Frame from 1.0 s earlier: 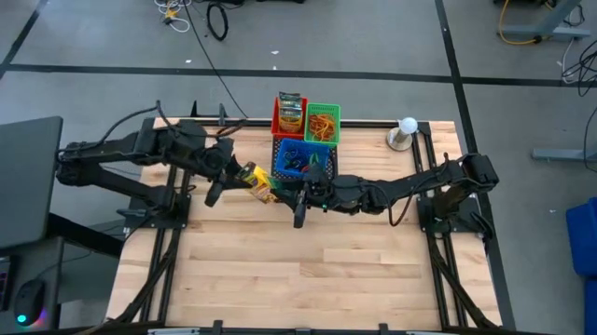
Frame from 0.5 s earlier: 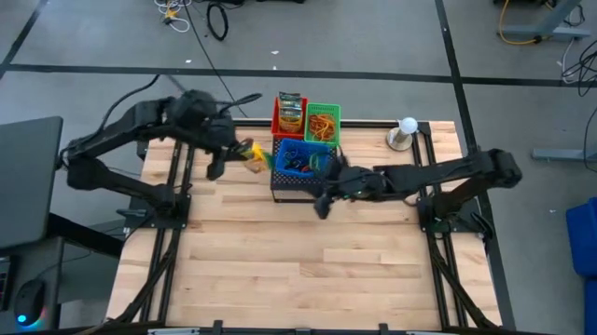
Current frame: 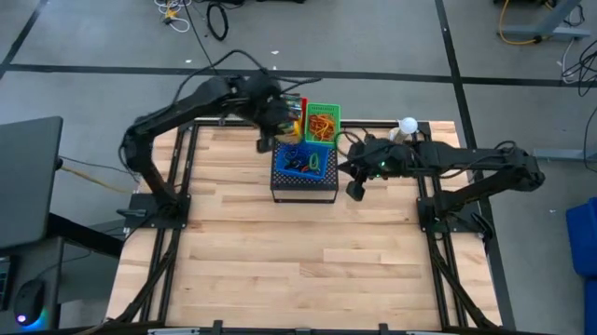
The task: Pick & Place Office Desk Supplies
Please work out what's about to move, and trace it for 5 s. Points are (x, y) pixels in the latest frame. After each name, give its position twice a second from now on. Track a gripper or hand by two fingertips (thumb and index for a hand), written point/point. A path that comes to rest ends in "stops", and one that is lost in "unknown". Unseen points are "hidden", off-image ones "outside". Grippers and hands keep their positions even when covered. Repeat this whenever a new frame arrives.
robot's left gripper: (283, 128)/(283, 134) (280, 118)/(280, 124) (280, 118)/(280, 125) (282, 114)/(282, 127) (271, 103)/(274, 112) (282, 136)/(282, 136) (271, 142)/(271, 142) (271, 137)/(272, 138) (274, 130)/(274, 131) (277, 152)/(277, 153) (251, 151)/(251, 152)
robot's right gripper: (338, 169)/(339, 167) (341, 164)/(341, 164) (337, 161)/(338, 160) (337, 161)/(338, 160) (341, 149)/(341, 148) (341, 154)/(341, 154) (374, 150)/(375, 149) (391, 154)/(392, 153) (386, 155)/(387, 154) (389, 159)/(389, 158) (388, 160)/(389, 159)

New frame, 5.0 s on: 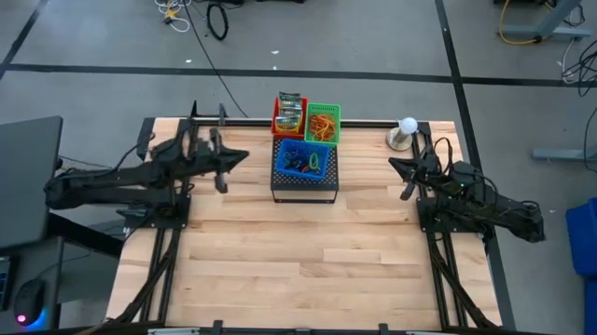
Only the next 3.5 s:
hand on the right: outside outside outside outside outside outside (387, 1)/(390, 5) (387, 30)/(389, 35)
robot's left gripper: (251, 151)/(251, 152) (227, 156)/(227, 157) stops

